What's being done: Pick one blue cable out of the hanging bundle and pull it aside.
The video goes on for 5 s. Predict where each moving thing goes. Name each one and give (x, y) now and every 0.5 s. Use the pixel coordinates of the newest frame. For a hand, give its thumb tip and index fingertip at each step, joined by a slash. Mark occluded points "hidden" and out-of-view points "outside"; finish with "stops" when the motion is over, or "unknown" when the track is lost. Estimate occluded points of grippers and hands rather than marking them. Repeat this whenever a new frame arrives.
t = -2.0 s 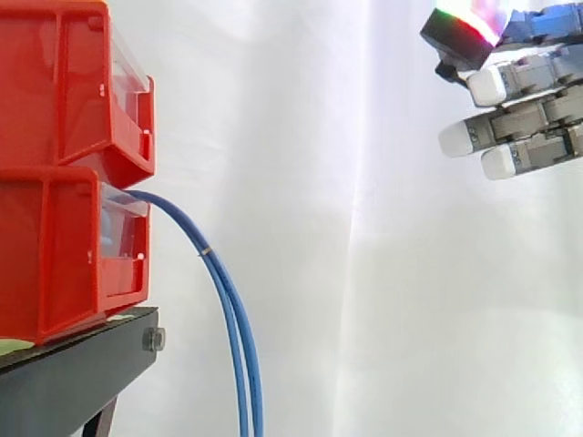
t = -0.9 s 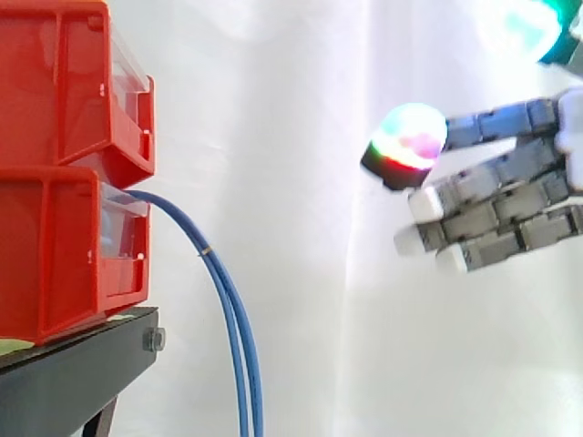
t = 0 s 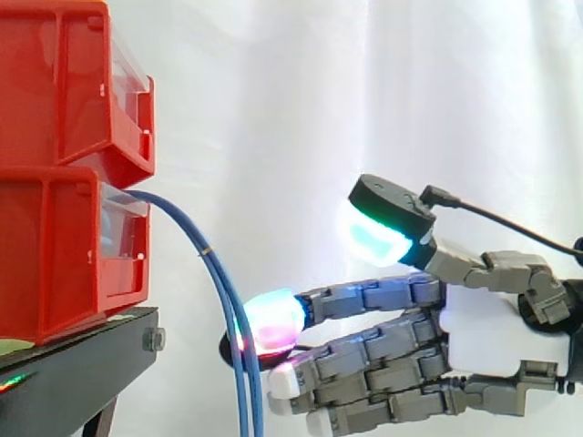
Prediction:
blue cable: (228, 285) (229, 284) (239, 280) (243, 279) (253, 275) (264, 267) (285, 247) (292, 225) (297, 226) (312, 220) (321, 203)
blue cable: (228, 284) (230, 284) (241, 281) (245, 280) (255, 276) (269, 264) (296, 240) (298, 222) (310, 219) (323, 211) (329, 198)
blue cable with yellow tie: (220, 288) (220, 288) (229, 284) (233, 282) (241, 277) (253, 270) (281, 249) (287, 226) (294, 227) (309, 220) (317, 205)
five-fingered robot hand: (369, 239)/(267, 321) (326, 266)/(199, 364) (319, 232)/(189, 342) (301, 239)/(199, 336) (279, 240)/(205, 292) (281, 229)/(211, 273) (302, 177)/(226, 236) (305, 179)/(226, 201) (295, 142)/(230, 202) (291, 142)/(243, 198) (295, 107)/(250, 184)

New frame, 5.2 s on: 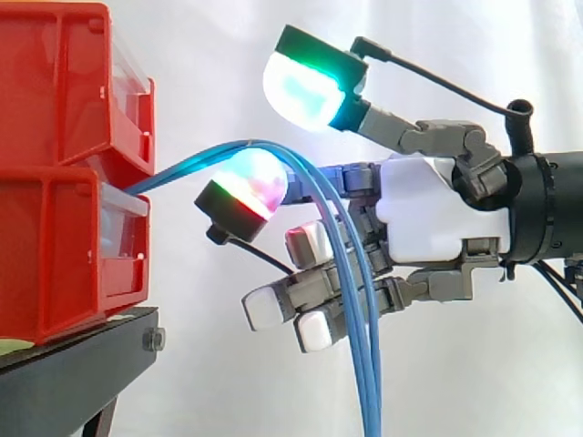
blue cable: (324, 197) (315, 194) (318, 196) (321, 204) (328, 206) (332, 208) (332, 215) (335, 209) (340, 208) (345, 214) (346, 221)
blue cable: (331, 192) (315, 192) (321, 193) (323, 201) (331, 201) (336, 203) (336, 212) (340, 205) (346, 205) (349, 215) (349, 224)
blue cable with yellow tie: (320, 199) (315, 194) (316, 198) (321, 204) (331, 207) (336, 211) (335, 216) (333, 211) (338, 210) (345, 217) (347, 225)
five-fingered robot hand: (297, 94)/(253, 178) (301, 130)/(258, 174) (317, 133)/(258, 176) (307, 142)/(261, 183) (312, 152)/(272, 189) (315, 158)/(279, 195) (305, 158)/(280, 203) (312, 153)/(283, 198) (322, 153)/(286, 197) (329, 166)/(289, 205) (333, 183)/(293, 214)

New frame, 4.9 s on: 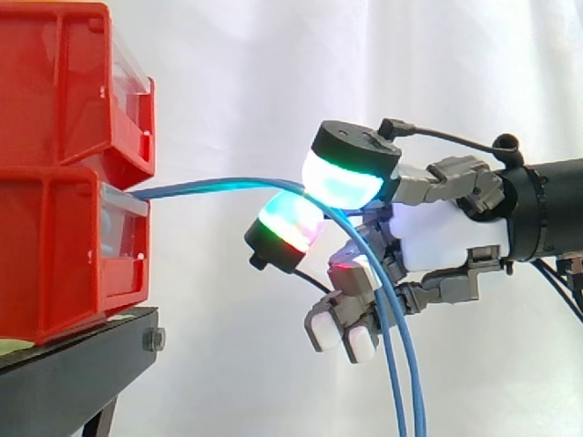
blue cable: (345, 221) (347, 218) (348, 215) (347, 214) (349, 211) (360, 202) (360, 202) (361, 200) (360, 198) (358, 206) (358, 227)
blue cable: (348, 224) (352, 222) (355, 220) (355, 218) (353, 209) (363, 200) (365, 202) (370, 197) (369, 197) (366, 211) (362, 233)
blue cable with yellow tie: (347, 226) (345, 223) (343, 220) (341, 218) (348, 215) (352, 210) (296, 241) (220, 283) stops
five-fingered robot hand: (333, 184)/(293, 215) (332, 179)/(292, 213) (330, 175)/(291, 210) (332, 174)/(291, 208) (335, 171)/(291, 203) (331, 154)/(296, 197) (342, 156)/(303, 197) (342, 152)/(303, 196) (341, 154)/(304, 193) (349, 171)/(309, 207) (351, 201)/(318, 240)

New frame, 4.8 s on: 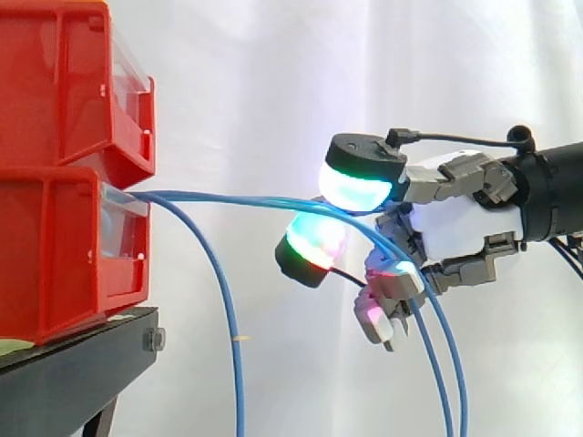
blue cable: (359, 225) (356, 231) (351, 258) (351, 275) (375, 225) (399, 197) (398, 181) (400, 178) (396, 168) (392, 158) (388, 147)
blue cable: (363, 229) (359, 240) (353, 274) (351, 291) (343, 270) (224, 290) (222, 285) stops
five-fingered robot hand: (350, 191)/(317, 234) (353, 217)/(321, 249) (359, 256)/(330, 282) (366, 278)/(336, 306) (375, 219)/(348, 246) (394, 192)/(367, 217) (389, 170)/(361, 198) (380, 145)/(363, 196) (383, 139)/(364, 187) (386, 133)/(366, 179) (389, 127)/(368, 170)

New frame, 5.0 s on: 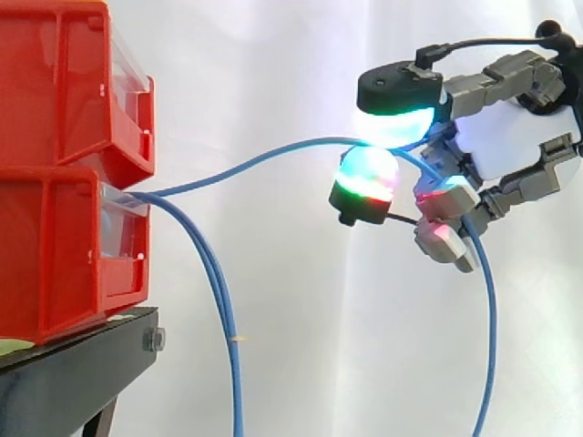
blue cable: (388, 147) (403, 175) (387, 195) (371, 227) (367, 241) stops
five-fingered robot hand: (389, 127)/(368, 170) (396, 151)/(378, 194) (389, 173)/(368, 215) (388, 209)/(364, 250) (388, 226)/(361, 267) stops

